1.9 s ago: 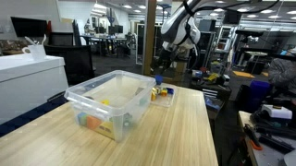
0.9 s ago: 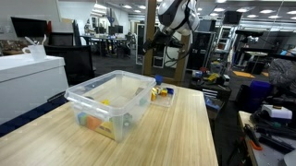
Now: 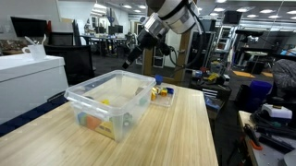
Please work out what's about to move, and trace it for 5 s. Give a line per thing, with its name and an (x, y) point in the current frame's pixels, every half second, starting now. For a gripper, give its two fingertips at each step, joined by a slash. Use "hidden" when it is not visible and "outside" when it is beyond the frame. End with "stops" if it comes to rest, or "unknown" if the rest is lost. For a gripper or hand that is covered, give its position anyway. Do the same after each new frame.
yellow toy block: (105, 104) (105, 104) (105, 104) (105, 104) (105, 104) (105, 104) (105, 104) (104, 103) (106, 67) (138, 46) (154, 67)
gripper: (129, 63)/(124, 66) (122, 71)/(119, 78) (121, 73)/(115, 82) (113, 82)/(104, 93) (118, 92)/(109, 102) (108, 94)/(100, 105) (111, 96)/(103, 107) (105, 101)/(100, 107) (109, 64)/(104, 68) (141, 42)/(136, 42) (164, 61)/(159, 63)

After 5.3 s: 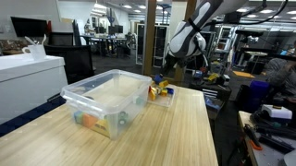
large clear plastic bin: (107, 102) (107, 102) (107, 102) (107, 102) (107, 102) (107, 102) (107, 102) (107, 102) (100, 103) (97, 102) (97, 101)
green toy tractor: (118, 119) (118, 119) (118, 119) (118, 119) (118, 119) (118, 119) (118, 119) (118, 119) (112, 119) (109, 117) (109, 116)
gripper: (165, 74)/(161, 77) (163, 67)/(156, 72) (134, 48)/(125, 51) (124, 65)/(120, 73) (130, 75)/(129, 85) (123, 75)/(121, 85) (123, 72)/(118, 83) (112, 95)/(106, 108) (96, 101)/(88, 114) (92, 101)/(87, 108) (95, 101)/(95, 101)

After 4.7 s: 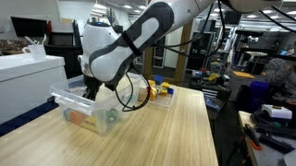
large clear plastic bin: (97, 101) (97, 101) (98, 101) (98, 101) (98, 101) (98, 101) (98, 101) (96, 100) (95, 100) (96, 98) (90, 97)
green toy tractor: (109, 116) (109, 115) (109, 115) (109, 115) (109, 115) (109, 115) (109, 115) (106, 117) (103, 117) (98, 117) (93, 115)
gripper: (93, 101)/(90, 105) (95, 100)/(95, 100) (98, 98)/(93, 107) (95, 89)/(87, 102) (97, 91)/(85, 103) (100, 91)/(88, 102) (103, 84)/(94, 94) (92, 91)/(79, 102) (94, 95)/(79, 106) (92, 98)/(84, 102) (81, 90)/(73, 92)

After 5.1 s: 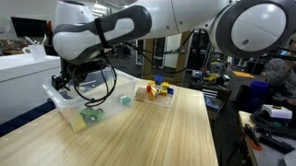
large clear plastic bin: (89, 97) (83, 98) (82, 98) (82, 98) (93, 105) (97, 107) stops
white toy block: (72, 93) (68, 95) (79, 97) (105, 102) (106, 95) (117, 64) (147, 65) (160, 85) stops
green toy tractor: (92, 115) (90, 115) (90, 115) (90, 115) (104, 122) (109, 125) stops
gripper: (78, 89)/(70, 92) (70, 91)/(62, 95) (81, 95)/(74, 99) (104, 97)/(99, 101) (125, 110)/(120, 115) (108, 57)/(101, 56) (148, 56)/(143, 54) (163, 83)/(153, 80) (137, 48)/(122, 42) (94, 98)/(69, 103) (98, 94)/(82, 104)

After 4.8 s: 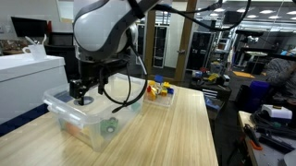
large clear plastic bin: (96, 107) (96, 107) (96, 107) (93, 107) (89, 107) (86, 107) (86, 107) (85, 107) (82, 108) (79, 109) (79, 109)
green toy tractor: (108, 125) (108, 125) (108, 125) (105, 125) (103, 124) (101, 124) (101, 124) (100, 125) (98, 125) stops
gripper: (100, 94)/(82, 104) (93, 97)/(77, 107) (93, 109)/(78, 120) (86, 104)/(69, 114) (86, 104)/(69, 114) (88, 107)/(72, 117) (84, 110)/(73, 117) (78, 113)/(76, 114) (80, 112)/(72, 117) (79, 107)/(61, 118) (72, 110)/(52, 120)

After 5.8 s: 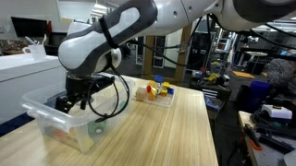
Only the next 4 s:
large clear plastic bin: (79, 109) (79, 109) (79, 109) (79, 109) (78, 109) (83, 106) stops
gripper: (83, 109)/(66, 119) (80, 105)/(63, 114) (75, 105)/(57, 115) (77, 108)/(59, 119) (77, 109)/(59, 119) (85, 103)/(69, 112) (88, 100)/(72, 109) (79, 102)/(61, 112) (83, 105)/(66, 115)

